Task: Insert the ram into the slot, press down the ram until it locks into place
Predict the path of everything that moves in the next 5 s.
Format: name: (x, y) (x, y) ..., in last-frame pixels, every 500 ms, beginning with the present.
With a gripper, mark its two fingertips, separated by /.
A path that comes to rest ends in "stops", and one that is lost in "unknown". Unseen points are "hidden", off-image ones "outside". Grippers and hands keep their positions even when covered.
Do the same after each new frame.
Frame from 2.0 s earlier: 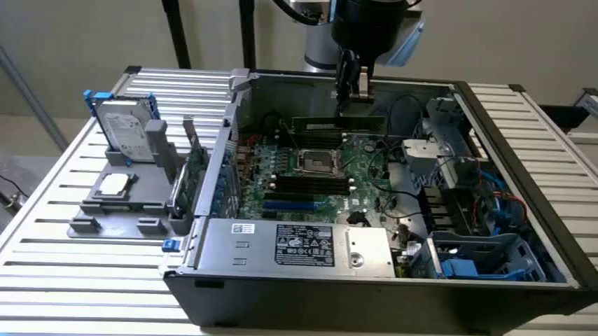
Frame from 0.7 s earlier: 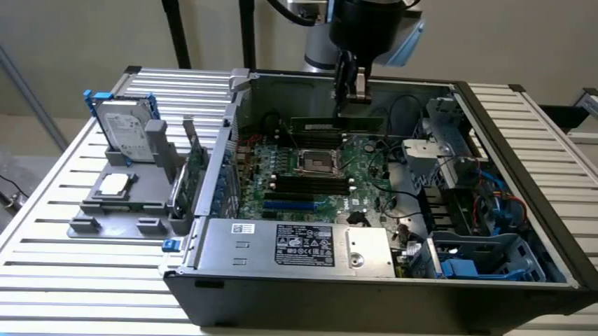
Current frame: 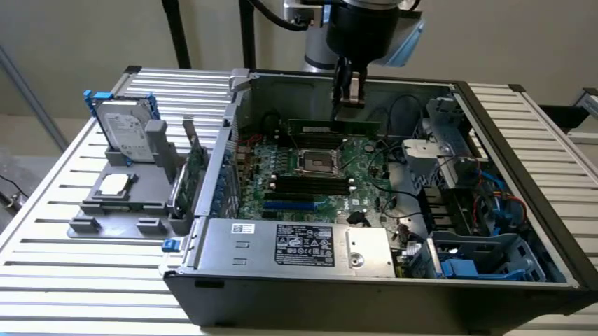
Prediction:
green RAM stick: (334, 128) (330, 132) (327, 136) (326, 140) (324, 144) (323, 148) (322, 152) (322, 157) (321, 161) (320, 165) (319, 169)
gripper: (340, 118)/(340, 120) (336, 122)/(336, 123) (332, 126)/(332, 127) (331, 130)/(331, 131) (330, 134)/(330, 136) (329, 138)/(328, 140) (327, 143)/(327, 144) (326, 147)/(326, 148) (325, 150)/(325, 152) (324, 154)/(324, 156) (323, 158)/(323, 159)

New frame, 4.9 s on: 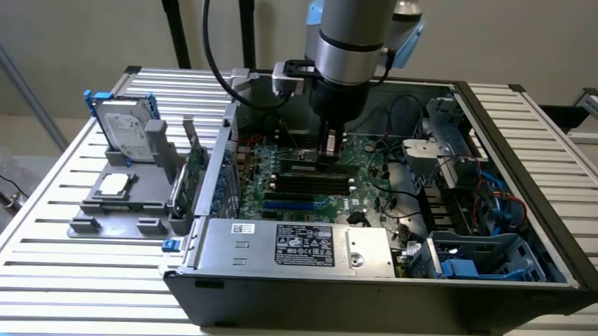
green RAM stick: (320, 168) (318, 172) (317, 176) (316, 179) stops
gripper: (323, 157)/(323, 159) (322, 161)/(321, 162) (320, 165)/(320, 166) (320, 168)/(319, 169) (319, 169)/(319, 171) stops

